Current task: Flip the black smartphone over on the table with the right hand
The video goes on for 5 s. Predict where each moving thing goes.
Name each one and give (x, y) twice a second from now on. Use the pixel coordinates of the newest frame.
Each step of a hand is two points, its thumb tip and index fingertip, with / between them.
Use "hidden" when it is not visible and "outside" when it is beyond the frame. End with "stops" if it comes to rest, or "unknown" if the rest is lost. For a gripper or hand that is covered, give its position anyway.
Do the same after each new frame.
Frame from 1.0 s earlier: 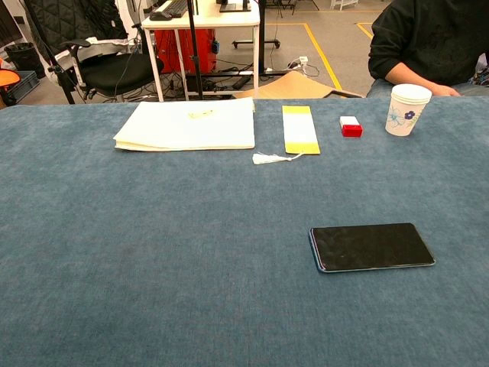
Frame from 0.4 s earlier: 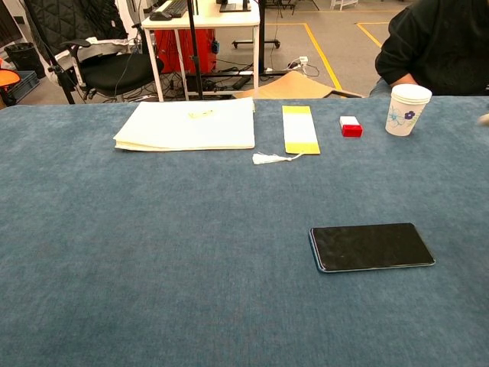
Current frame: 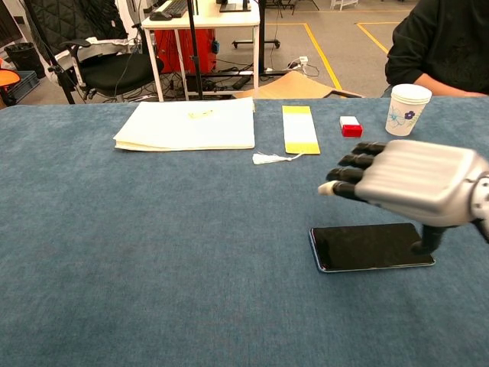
black smartphone with light blue back: (371, 247) (371, 247) (371, 247) (369, 245) (358, 240) (343, 220) (330, 193) (331, 182) (360, 203) (382, 225) (384, 230)
right robot hand: (413, 249)/(319, 190) (374, 271)/(286, 221) (375, 275)/(294, 229) (368, 274)/(299, 229) (354, 268)/(295, 220) (335, 239)/(293, 180) (322, 191)/(306, 131) (328, 162)/(330, 125) (362, 162)/(369, 138) (390, 167)/(397, 135) outside

